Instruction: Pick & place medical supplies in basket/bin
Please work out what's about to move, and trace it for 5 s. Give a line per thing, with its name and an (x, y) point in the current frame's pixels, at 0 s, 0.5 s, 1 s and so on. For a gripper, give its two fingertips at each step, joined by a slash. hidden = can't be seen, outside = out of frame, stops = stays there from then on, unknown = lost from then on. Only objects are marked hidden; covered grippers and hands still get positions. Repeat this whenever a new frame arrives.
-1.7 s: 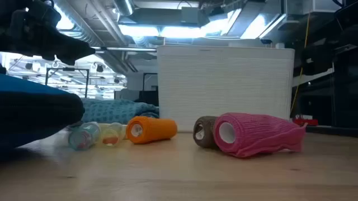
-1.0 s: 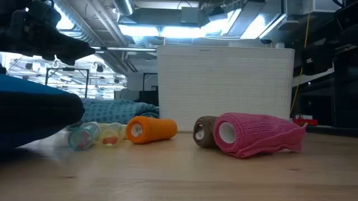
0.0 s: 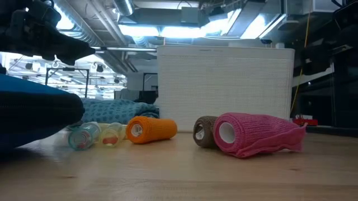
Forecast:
robot's left gripper: (94, 54)/(88, 51) (94, 54)/(88, 51) (94, 54)/(88, 51) (94, 54)/(88, 51) (94, 54)/(88, 50) (96, 43)/(91, 38) (97, 35)/(92, 29) (97, 35)/(93, 28) (97, 30)/(95, 24) (104, 54)/(100, 41) (131, 75)/(132, 68)
robot's right gripper: (321, 35)/(293, 48) (307, 38)/(285, 50) (307, 38)/(285, 50) (307, 38)/(285, 50) (306, 40)/(284, 46) (307, 43)/(285, 43) (323, 37)/(294, 37) (318, 17)/(290, 26) (311, 11)/(287, 23) (309, 8)/(286, 21) (304, 9)/(283, 26)

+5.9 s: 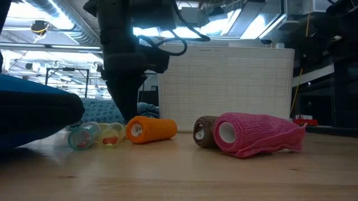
yellow translucent pill bottle: (94, 129) (94, 129) (94, 129) (94, 129) (93, 124) (92, 87) (30, 52) hidden hidden hidden hidden
robot's left gripper: (128, 120)/(129, 123) (123, 121)/(127, 124) (111, 138)/(114, 144) (107, 143)/(109, 148) (114, 126)/(114, 127) (110, 90)/(110, 90) (62, 54)/(53, 49) outside outside outside outside
robot's right gripper: (303, 22)/(283, 38) (303, 22)/(283, 38) (304, 23)/(283, 39) (303, 26)/(283, 42) (303, 27)/(283, 42) (303, 28)/(283, 43) (295, 32)/(279, 46) (287, 36)/(275, 50) (286, 38)/(275, 51) stops

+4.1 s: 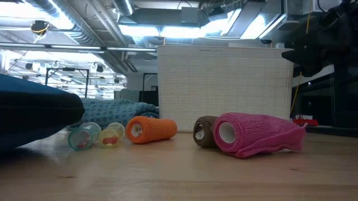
yellow translucent pill bottle: (112, 135) (112, 135) (112, 135) (113, 135) (113, 135) (113, 135) (113, 135) (113, 135) (111, 135) (94, 114) (65, 80)
orange bandage roll: (152, 130) (152, 130) (152, 130) (152, 130) (155, 130) (157, 130) (161, 130) (163, 130) (161, 130) stops
robot's left gripper: outside outside outside (97, 69)/(77, 76) (124, 96)/(100, 105) (136, 120)/(107, 128) (128, 127)/(98, 134) (129, 128)/(103, 134) (125, 144)/(102, 149) (117, 140)/(105, 143) (98, 72)/(89, 73)

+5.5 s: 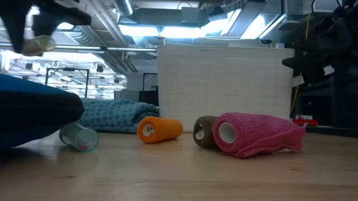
robot's left gripper: (40, 56)/(28, 54) outside outside outside outside outside (66, 65)/(48, 68) (125, 71)/(108, 72) (134, 93)/(105, 97) (116, 117)/(79, 120) (109, 140)/(72, 147)
robot's right gripper: (286, 45)/(275, 59) (285, 52)/(275, 65) (288, 51)/(276, 64) (291, 50)/(278, 65) (291, 50)/(278, 65) (291, 50)/(278, 65) (291, 54)/(278, 68) (291, 59)/(278, 73) (292, 63)/(279, 77) stops

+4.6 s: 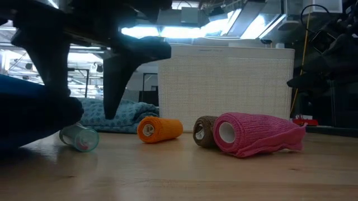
teal translucent pill bottle: (79, 137) (79, 136) (84, 136) (129, 108) hidden hidden hidden hidden hidden hidden hidden
robot's left gripper: (110, 119)/(72, 122) (110, 141)/(75, 147) (105, 140)/(88, 142) (144, 111)/(134, 114) (88, 32)/(78, 27) outside outside outside outside outside (123, 42)/(117, 37)
robot's right gripper: (292, 66)/(280, 80) (292, 66)/(280, 80) (292, 66)/(280, 80) (292, 66)/(279, 80) (292, 67)/(280, 80) (292, 68)/(280, 82) (288, 69)/(278, 82) (288, 69)/(278, 82) (289, 69)/(278, 81) (279, 24)/(268, 44) (252, 30)/(241, 43)

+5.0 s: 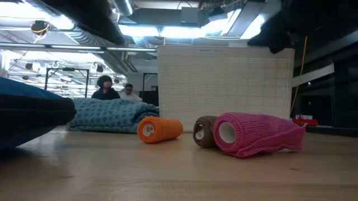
pink bandage roll: (258, 135) (258, 135) (259, 132) (260, 131) (256, 47) (329, 49) hidden hidden hidden hidden hidden
robot's left gripper: (123, 42)/(117, 37) (153, 49)/(150, 45) (151, 54)/(148, 51) (151, 54)/(148, 51) (151, 54)/(148, 51) (151, 53)/(147, 52) (154, 54)/(151, 53) (160, 50)/(157, 50) (159, 53)/(156, 52) (156, 58)/(153, 57) (155, 59)/(152, 59)
robot's right gripper: (252, 30)/(241, 43) (259, 77)/(239, 83) (272, 125)/(248, 122) (271, 125)/(262, 125) (261, 50)/(253, 54) (331, 38)/(330, 41) outside outside outside outside outside

